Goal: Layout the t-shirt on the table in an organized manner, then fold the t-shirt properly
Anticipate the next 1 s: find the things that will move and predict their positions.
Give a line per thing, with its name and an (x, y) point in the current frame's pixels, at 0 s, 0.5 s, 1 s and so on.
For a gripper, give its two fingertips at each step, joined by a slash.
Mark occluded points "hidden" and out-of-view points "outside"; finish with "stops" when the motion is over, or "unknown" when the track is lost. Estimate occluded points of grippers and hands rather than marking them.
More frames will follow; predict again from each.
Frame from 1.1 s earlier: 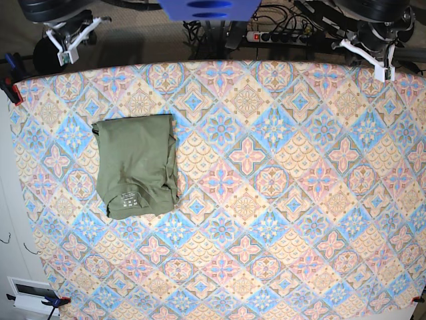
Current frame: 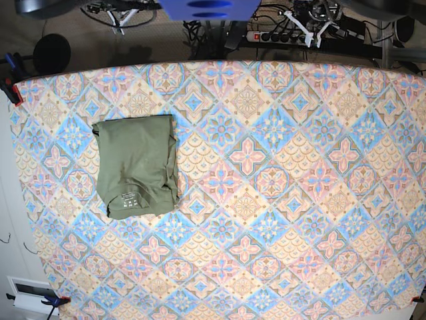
robot's left gripper: (299, 17)/(298, 17) (266, 19)/(266, 19) (265, 33)/(265, 33)
robot's right gripper: outside (159, 10)/(159, 10) (155, 15)/(155, 15)

